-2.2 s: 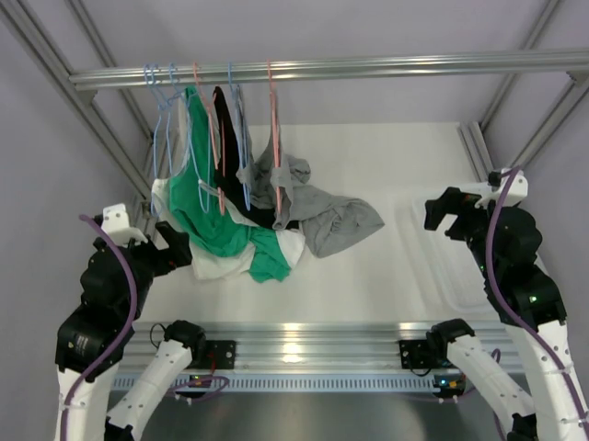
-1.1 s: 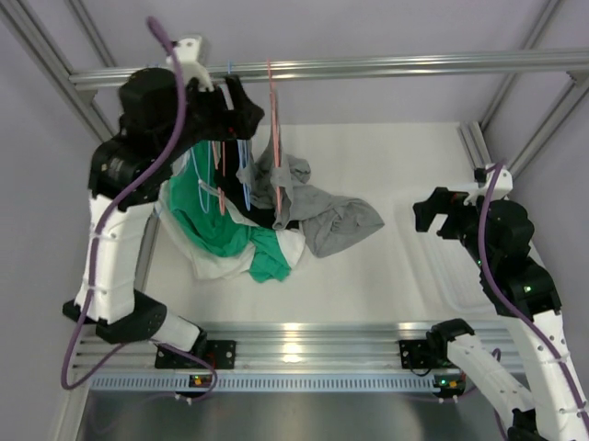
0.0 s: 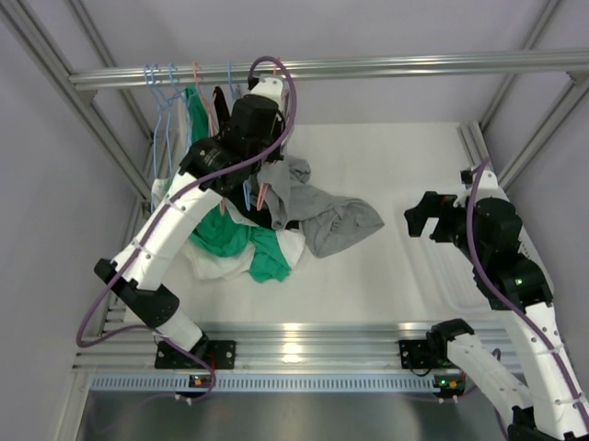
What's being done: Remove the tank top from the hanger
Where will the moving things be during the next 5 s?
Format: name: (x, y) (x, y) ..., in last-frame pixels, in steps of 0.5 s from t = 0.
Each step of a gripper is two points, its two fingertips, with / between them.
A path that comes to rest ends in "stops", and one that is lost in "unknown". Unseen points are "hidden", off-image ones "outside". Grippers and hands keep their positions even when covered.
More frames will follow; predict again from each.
pink wire hanger: (274, 141) (277, 135) (274, 143) (272, 145) (279, 143) (282, 145) (300, 208) (303, 217) (304, 215) stops
grey tank top: (319, 206) (319, 205) (319, 206) (317, 204) (319, 207) (319, 207) (324, 225) (324, 227) (324, 227) (325, 225) (331, 228)
robot's left gripper: (272, 141)/(272, 141) (275, 134)/(275, 134) (271, 148)/(272, 148) (265, 149)/(266, 149) (273, 146)/(273, 146) (276, 147)/(276, 147) (289, 220)/(289, 220) (291, 226)/(291, 227) (291, 225)/(291, 225) (290, 224)/(291, 224) (292, 231)/(293, 231)
robot's right gripper: (406, 211)/(443, 212) (405, 213)/(441, 213) (399, 212)/(434, 211) (352, 211)/(374, 199) (351, 208)/(374, 196) (350, 207)/(373, 196) (337, 202)/(353, 189) (333, 195)/(351, 185) (342, 193)/(354, 188) (352, 188)/(353, 187) (395, 159)/(396, 158)

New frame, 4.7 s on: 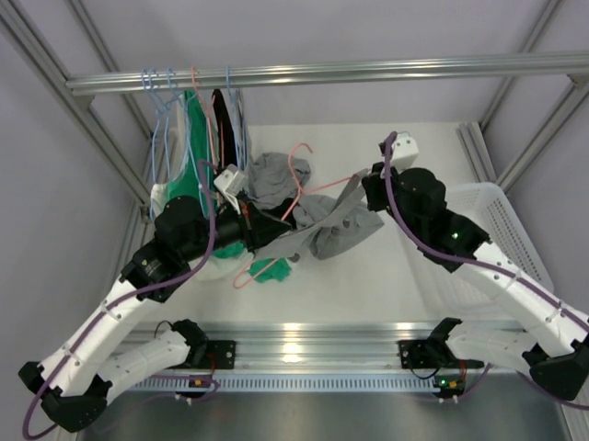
pink wire hanger: (302, 214) (305, 209) (320, 169) (362, 127) (303, 160) (283, 198) (293, 180) (318, 143) (324, 135) (327, 137) (321, 138)
grey tank top: (327, 224) (335, 232) (329, 246) (327, 266) (336, 271) stops
robot's left gripper: (290, 225)/(290, 225) (292, 228)/(292, 228) (285, 212)/(285, 213) (334, 155)/(334, 155) (288, 179)/(288, 179) (265, 219)/(265, 219) (286, 189)/(286, 189) (313, 137)/(313, 137) (322, 138)/(322, 138) (329, 141)/(330, 141) (298, 162)/(334, 157)
robot's right gripper: (364, 179)/(365, 178) (414, 157)/(415, 157) (386, 178)/(386, 178) (361, 242)/(361, 242) (368, 243)/(369, 243) (351, 249)/(380, 246) (361, 239)/(391, 235) (359, 235)/(390, 231) (360, 233)/(390, 228) (360, 234)/(390, 228) (348, 248)/(375, 236)

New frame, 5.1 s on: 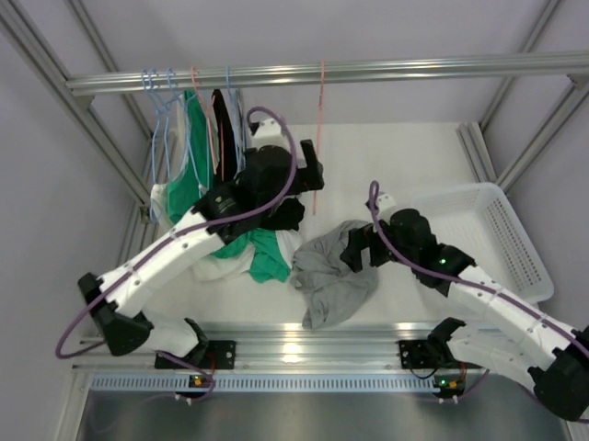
pink wire hanger: (318, 138) (314, 134) (325, 138) (340, 140) (329, 139) (296, 119) (316, 141) (320, 131) (318, 136) (314, 140) (297, 140)
grey tank top: (336, 271) (335, 270) (341, 261) (373, 249) (417, 207) (441, 229) (456, 247) (457, 254) stops
robot's left gripper: (282, 170)/(319, 166) (212, 209)/(245, 209) (201, 220)/(235, 223) (196, 221)/(231, 222) (189, 221)/(224, 221) (188, 222)/(223, 221) (189, 222)/(224, 222) (192, 168)/(232, 167) (238, 135)/(268, 135) (221, 138)/(242, 136) (235, 142)/(236, 142)
robot's right gripper: (341, 256)/(367, 243) (331, 284)/(359, 269) (339, 270)/(345, 268) (377, 230)/(379, 230) (434, 192)/(437, 192) (472, 210)/(474, 211) (453, 225)/(482, 241) (458, 194)/(493, 212) (431, 197)/(465, 205) (421, 200)/(455, 204) (420, 201)/(454, 204)

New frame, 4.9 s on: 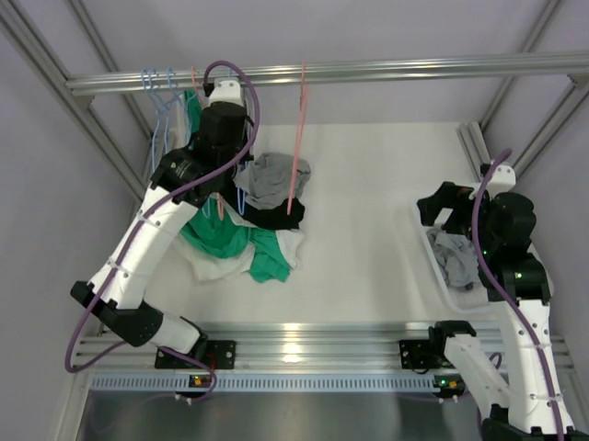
pink wire hanger: (298, 140) (291, 138) (309, 140) (298, 139) (319, 140) (310, 153) (297, 156) (311, 156) (291, 153) (309, 152) (312, 152)
blue wire hanger: (240, 143) (244, 141) (246, 141) (247, 141) (244, 154) (240, 165) (246, 146) (237, 127) (239, 131) (242, 136) (246, 140)
robot's left gripper: (235, 142)/(236, 142) (241, 141)/(242, 141) (240, 139)/(241, 139) (239, 136)/(240, 135) (240, 150)/(241, 150) (237, 174)/(238, 174) (251, 163)/(252, 163) (257, 150)/(258, 150) (260, 153)/(261, 153) (260, 156)/(260, 156) (253, 154)/(254, 154)
robot's right gripper: (420, 201)/(454, 204) (414, 199)/(446, 200) (410, 200)/(441, 199) (410, 201)/(441, 199) (392, 209)/(416, 196) (378, 228)/(395, 206) stops

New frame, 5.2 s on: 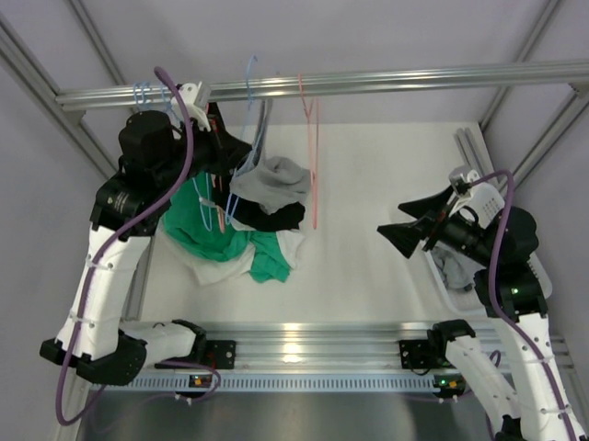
pink wire hanger: (313, 152) (295, 152) (309, 152) (298, 152) (295, 152) (295, 152) (298, 152) (296, 152) (303, 152) stops
blue wire hanger: (248, 142) (250, 170) (254, 200) (261, 263) (271, 281) (271, 287) (271, 290) (271, 289) (267, 293) (270, 285) (274, 272)
grey tank top: (270, 176) (272, 184) (275, 197) (281, 223) (286, 231) (288, 235) (289, 238) (290, 239) (295, 244) (308, 247) (320, 246)
robot's left gripper: (249, 146)/(250, 146) (243, 174)/(243, 174) (247, 205)/(248, 206) (262, 272)/(263, 272) (265, 294)/(265, 294) (263, 306)/(263, 306) (263, 307)/(263, 307) (262, 307)/(262, 307) (261, 311)/(261, 312) (252, 305)/(252, 306) (257, 292)/(257, 293)
robot's right gripper: (379, 226)/(398, 205) (378, 227)/(397, 206) (377, 233)/(395, 210) (366, 244)/(380, 227) (335, 272)/(347, 257) (316, 260)/(332, 247) (307, 249)/(320, 239) (310, 242)/(311, 242) (355, 222)/(356, 222) (384, 205)/(384, 205) (401, 189)/(402, 188)

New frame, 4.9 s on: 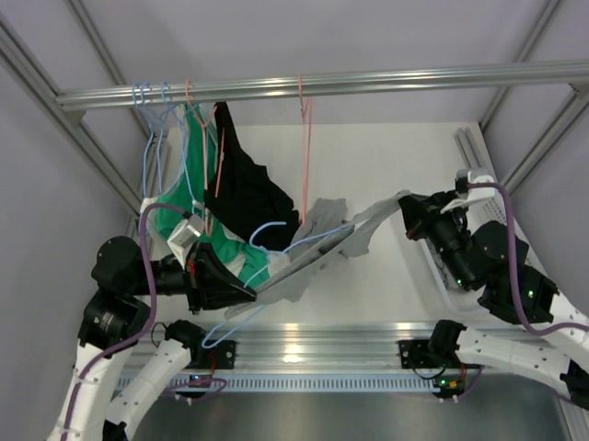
blue wire hanger: (274, 275) (276, 251) (268, 202) (240, 145) (226, 133) (239, 148) (239, 209) (251, 204) (253, 158) (269, 152) (279, 152)
grey tank top: (318, 248) (316, 246) (306, 253) (301, 256) (298, 261) (293, 278) stops
robot's left gripper: (256, 295)/(256, 295) (259, 282)/(259, 283) (258, 234)/(258, 235) (264, 191)/(264, 192) (237, 191)/(238, 192) (241, 194)/(241, 195) (236, 252)/(236, 253) (252, 222)/(252, 222) (255, 160)/(256, 161) (270, 148)/(271, 148) (282, 156)/(282, 156)
robot's right gripper: (401, 192)/(402, 192) (400, 184)/(401, 184) (353, 246)/(353, 246) (344, 257)/(346, 255) (335, 263)/(354, 254) (335, 265)/(355, 252) (344, 260)/(369, 246) (347, 252)/(373, 239) stops

